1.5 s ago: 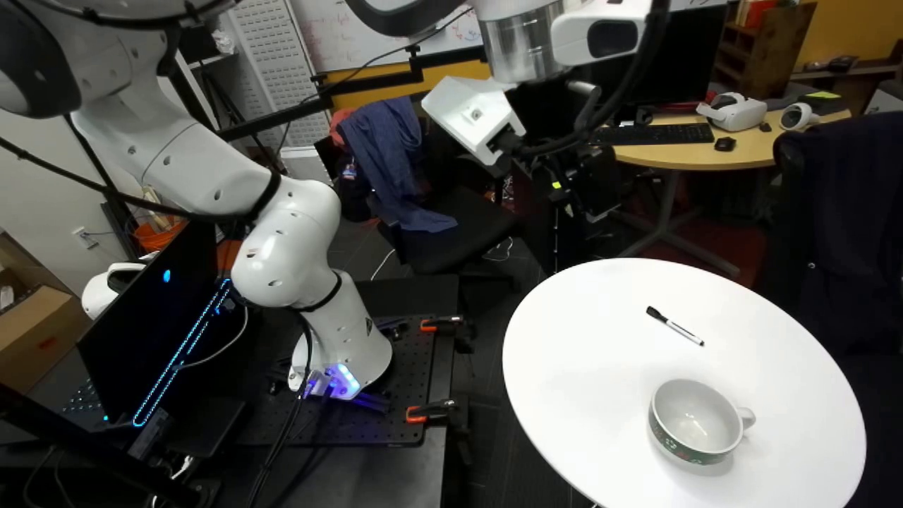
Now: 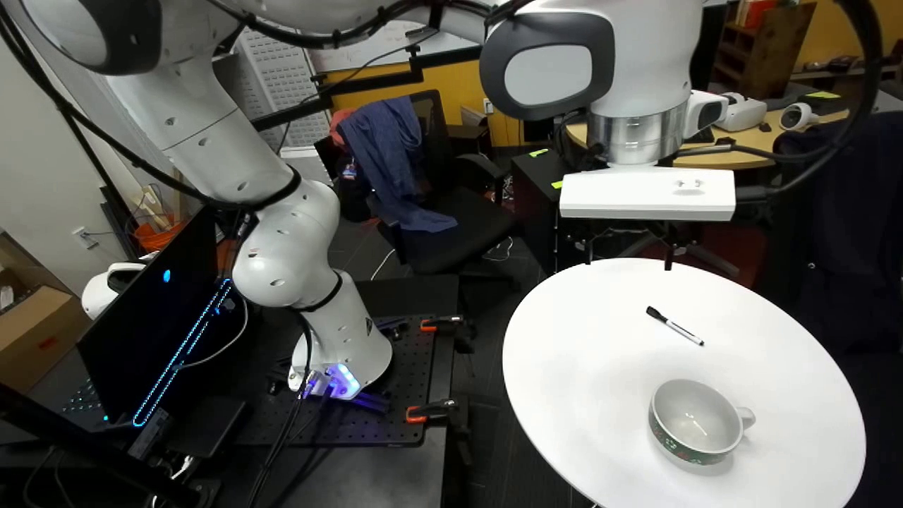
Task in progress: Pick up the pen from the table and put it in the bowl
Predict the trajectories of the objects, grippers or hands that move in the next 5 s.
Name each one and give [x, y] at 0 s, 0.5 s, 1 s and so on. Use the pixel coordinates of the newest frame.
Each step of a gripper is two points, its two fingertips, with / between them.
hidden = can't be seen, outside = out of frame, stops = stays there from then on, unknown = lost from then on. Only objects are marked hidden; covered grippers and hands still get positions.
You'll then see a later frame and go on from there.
gripper: [666, 265]/[594, 261] [665, 264]/[594, 262] [668, 284]/[597, 284] [678, 290]/[613, 299] [691, 274]/[635, 290] [690, 267]/[644, 285] [694, 282]/[651, 298] [696, 300]/[657, 314] [696, 303]/[657, 317] [703, 308]/[664, 325] [690, 306]/[656, 323]

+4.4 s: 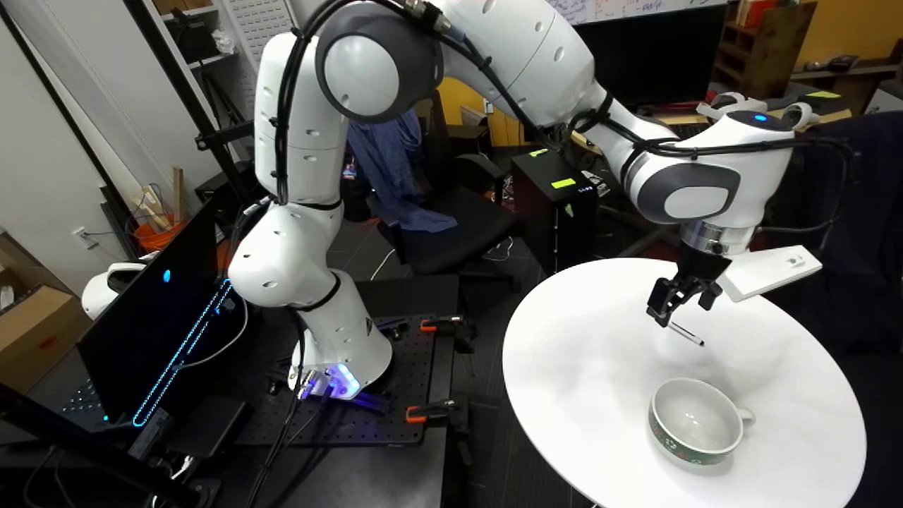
black and white marker pen: [674, 326] [674, 326] [674, 326] [674, 326] [674, 326] [674, 326] [674, 326] [677, 323] [683, 315] [686, 306] [694, 287]
gripper: [703, 308]/[664, 324] [693, 306]/[658, 324] [691, 306]/[658, 324] [704, 314]/[672, 333] [711, 319]/[680, 337] [707, 316]/[678, 334] [705, 322]/[677, 339] [704, 327]/[689, 336] [701, 331]/[697, 333] [704, 322]/[699, 324] [711, 297]/[706, 299]

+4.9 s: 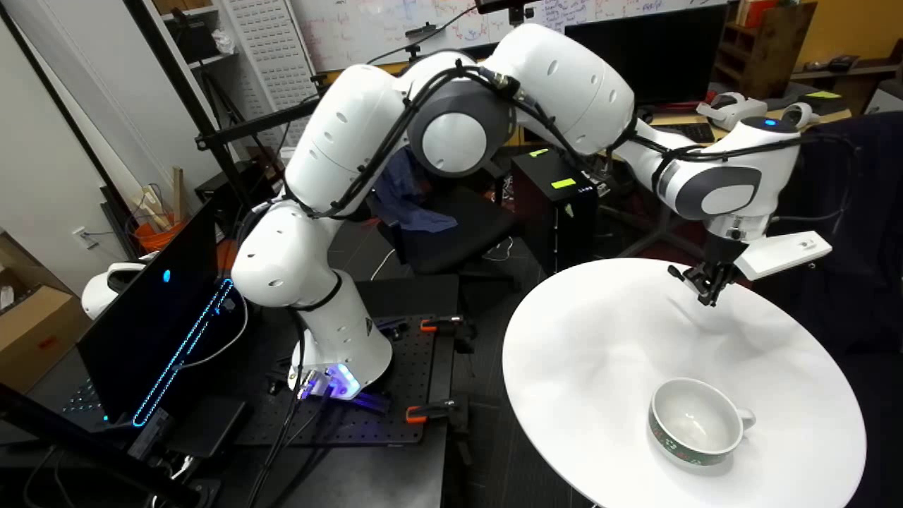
black and white marker pen: [693, 286] [702, 293] [711, 300] [719, 308] [708, 337] [696, 365] [663, 382] [662, 399] [681, 411] [695, 411] [689, 429]
gripper: [710, 300]/[705, 302] [715, 284]/[709, 286] [721, 291]/[713, 293] [728, 317]/[719, 318] [737, 348]/[727, 348] [701, 371]/[691, 369] [665, 389]/[655, 386] [666, 406]/[656, 402] [687, 418]/[676, 414] [701, 419]/[691, 415] [712, 418]/[686, 409]

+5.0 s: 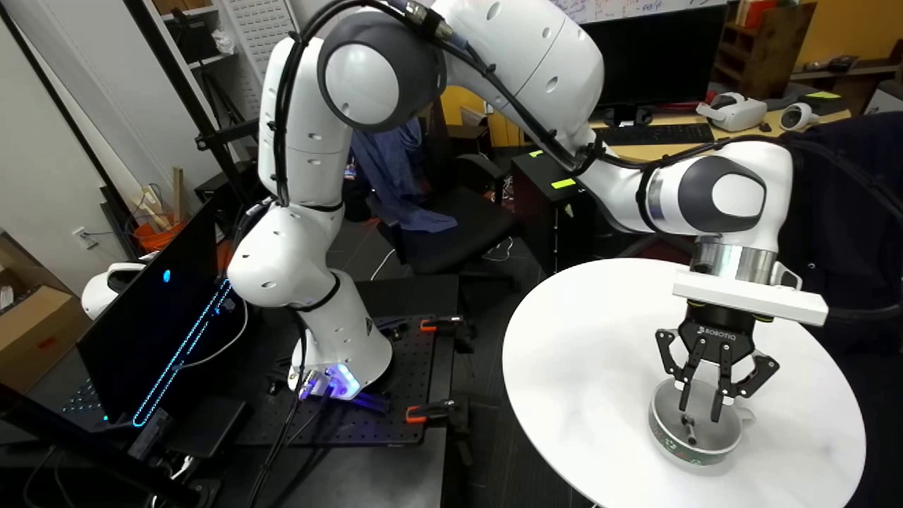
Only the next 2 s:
gripper: [712, 418]/[686, 409] [745, 418]/[675, 396] [774, 393]/[693, 375] [814, 295]/[734, 298] [806, 269]/[732, 277]

